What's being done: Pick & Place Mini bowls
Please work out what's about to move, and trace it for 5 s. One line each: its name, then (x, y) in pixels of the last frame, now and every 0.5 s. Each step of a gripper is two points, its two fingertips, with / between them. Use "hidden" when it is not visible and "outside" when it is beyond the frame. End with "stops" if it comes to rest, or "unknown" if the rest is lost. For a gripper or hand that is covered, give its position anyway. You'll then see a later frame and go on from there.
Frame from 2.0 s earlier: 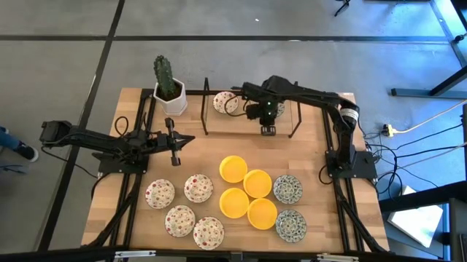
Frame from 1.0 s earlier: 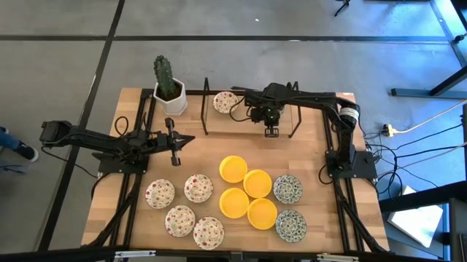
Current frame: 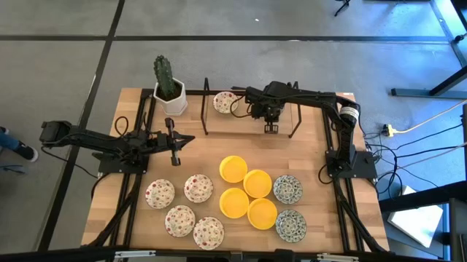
robot's left gripper: (195, 137)/(195, 137) (195, 137)/(195, 137) (195, 137)/(195, 137) (195, 137)/(195, 137) (188, 125)/(188, 125) (192, 127)/(192, 127) stops
robot's right gripper: (271, 118)/(271, 118) (270, 118)/(270, 118) (264, 131)/(264, 131) (287, 147)/(286, 147) (296, 151)/(296, 151) (290, 157)/(290, 157) (309, 156)/(309, 156) (308, 158)/(308, 157) (303, 154)/(303, 153) stops

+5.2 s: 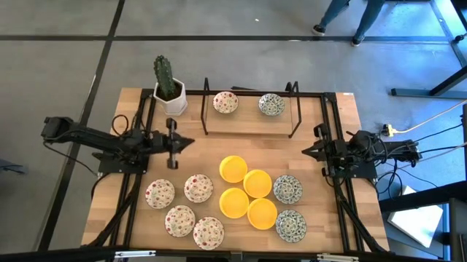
robot's left gripper: (194, 141)/(194, 142) (210, 155)/(210, 155) (213, 183)/(213, 184) (207, 179)/(208, 185) (216, 168)/(218, 175) (235, 166)/(235, 172) (234, 159)/(235, 165) (233, 156)/(233, 162) (231, 157)/(231, 163) (232, 155)/(232, 161) (230, 149)/(230, 155)

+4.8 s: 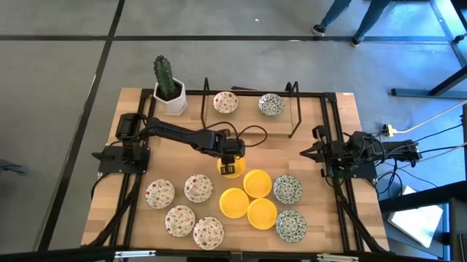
yellow bowl: (231, 165) (231, 165) (231, 165) (238, 149) (245, 132) (250, 120) (250, 119) stops
robot's left gripper: (233, 151)/(234, 157) (229, 150)/(230, 156) (229, 151)/(230, 154) (237, 148)/(237, 148) (252, 122)/(252, 122) (246, 109)/(246, 109) (245, 107)/(245, 107) (245, 107)/(245, 108) (243, 104)/(244, 107) (232, 115)/(233, 118) (204, 131)/(204, 131)

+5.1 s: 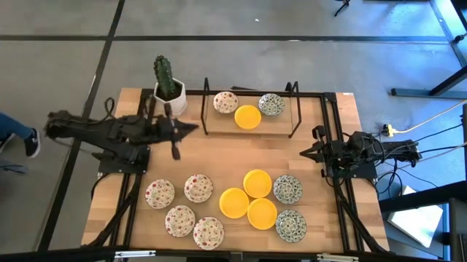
robot's left gripper: (198, 126)/(198, 126) (190, 136)/(190, 136) (191, 135)/(191, 135) (184, 138)/(184, 138) (184, 135)/(185, 135) (184, 137)/(185, 137) (173, 141)/(173, 142) (176, 131)/(176, 131) (178, 131)/(178, 131) (180, 126)/(180, 126) (181, 127)/(181, 127)
robot's right gripper: (299, 155)/(299, 154) (299, 153)/(299, 152) (299, 153)/(299, 152) (299, 153)/(298, 152) (299, 153)/(298, 152) (299, 156)/(299, 155) (302, 161)/(302, 160) (302, 160)/(302, 160) (303, 157)/(303, 156) (283, 157)/(283, 157) (286, 173)/(285, 163)

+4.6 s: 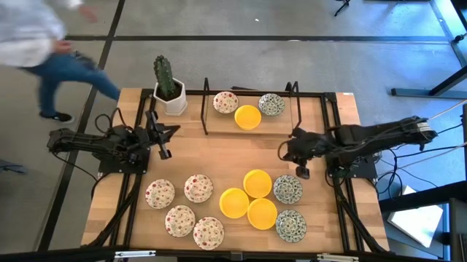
blue patterned bowl: (287, 189) (287, 189) (287, 189) (287, 189) (288, 187) (287, 183) (275, 158) (268, 133) (268, 119) (269, 104) (271, 100)
robot's right gripper: (283, 159)/(283, 157) (286, 174)/(285, 163) (287, 178)/(286, 166) (286, 180)/(285, 168) (285, 179)/(285, 170) (284, 175)/(284, 173) (273, 150)/(273, 150) (275, 98)/(275, 98) (274, 89)/(275, 88) (275, 92)/(275, 92) (277, 91)/(278, 91)

